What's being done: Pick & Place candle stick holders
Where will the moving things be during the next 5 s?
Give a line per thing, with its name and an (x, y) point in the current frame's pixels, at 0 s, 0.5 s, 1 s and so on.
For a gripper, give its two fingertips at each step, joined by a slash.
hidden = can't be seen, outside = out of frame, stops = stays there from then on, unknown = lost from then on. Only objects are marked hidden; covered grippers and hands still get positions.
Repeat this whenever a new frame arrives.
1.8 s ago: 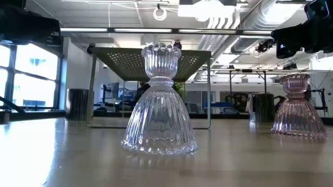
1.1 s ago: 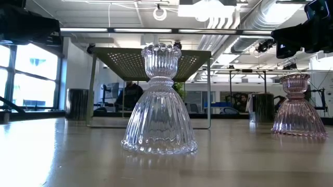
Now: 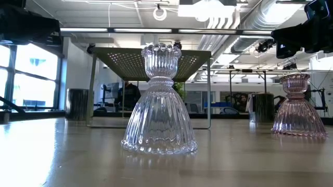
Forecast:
robot's left gripper: (56, 26)/(56, 26) (55, 23)/(55, 23) (76, 36)/(63, 28) (81, 43)/(59, 29) (80, 41)/(54, 26) stops
robot's right gripper: (271, 34)/(271, 35) (271, 34)/(271, 35) (271, 34)/(271, 35) (271, 34)/(271, 35) (271, 34)/(271, 35) (269, 36)/(269, 36) (266, 41)/(265, 42) (272, 46)/(257, 56) (269, 54)/(254, 64) (276, 51)/(256, 64) (270, 47)/(254, 59)

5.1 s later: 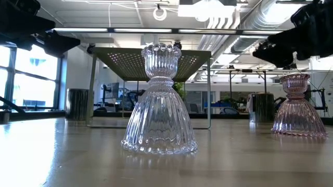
robot's right gripper: (266, 40)/(252, 53) (255, 33)/(256, 44) (245, 39)/(252, 49) (233, 26)/(238, 43) (238, 16)/(238, 37) (240, 2)/(238, 28) (239, 11)/(244, 35) (260, 51)/(284, 69) (266, 60)/(294, 73) (250, 50)/(276, 53) (247, 72)/(272, 73)

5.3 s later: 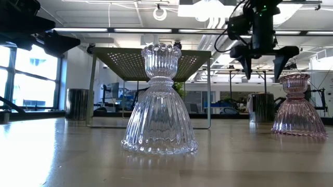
dark ribbed glass candle holder: (261, 108) (261, 108) (261, 108) (261, 108) (261, 108) (261, 108) (260, 108) (246, 102) (227, 95) (213, 86) (207, 60)
robot's right gripper: (250, 81)/(276, 81) (252, 90)/(277, 91) (248, 91)/(272, 93) (249, 99)/(274, 101) (250, 104)/(276, 103) (251, 105)/(276, 103) (251, 104)/(273, 103) (232, 100)/(251, 103) (217, 86)/(230, 94) (209, 77)/(219, 83) (209, 57)/(217, 65)

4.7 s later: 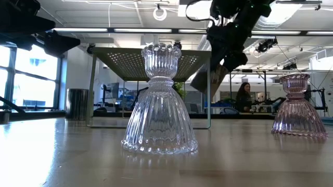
dark ribbed glass candle holder: (209, 79) (205, 43) (200, 6) (190, 1) (184, 1) (181, 2) (179, 3) (170, 4) (168, 3) (172, 1) (173, 1)
green perforated metal shelf: (149, 86) (146, 86) (142, 86) stops
robot's left gripper: (80, 41)/(54, 25) (80, 41)/(54, 25) (80, 41)/(54, 25) (80, 41)/(54, 25) (81, 39)/(57, 25) (64, 30)/(12, 7) (67, 16)/outside outside outside outside (174, 10)/outside
robot's right gripper: (208, 70)/(217, 77) (211, 37)/(217, 45) outside/(211, 3) outside outside outside outside outside/(184, 2) outside outside outside

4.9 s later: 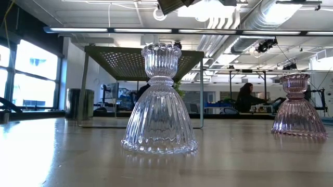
dark ribbed glass candle holder: (173, 1) (171, 2) (170, 2) hidden hidden hidden hidden hidden (145, 30) (148, 46) (150, 52)
robot's left gripper: (172, 5)/outside (179, 17)/(174, 3) (178, 17)/(174, 3) (172, 12)/outside outside outside outside (160, 25)/(161, 12) (151, 43)/(153, 34) (156, 60)/(158, 51) (157, 66)/(160, 58)

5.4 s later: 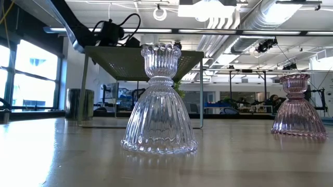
robot's left gripper: (157, 71)/(160, 64) (157, 71)/(160, 63) (156, 72)/(160, 64) (158, 72)/(162, 66) (157, 73)/(162, 67) (160, 71)/(162, 64) (159, 72)/(162, 65) (160, 72)/(164, 67) (159, 73)/(164, 70) stops

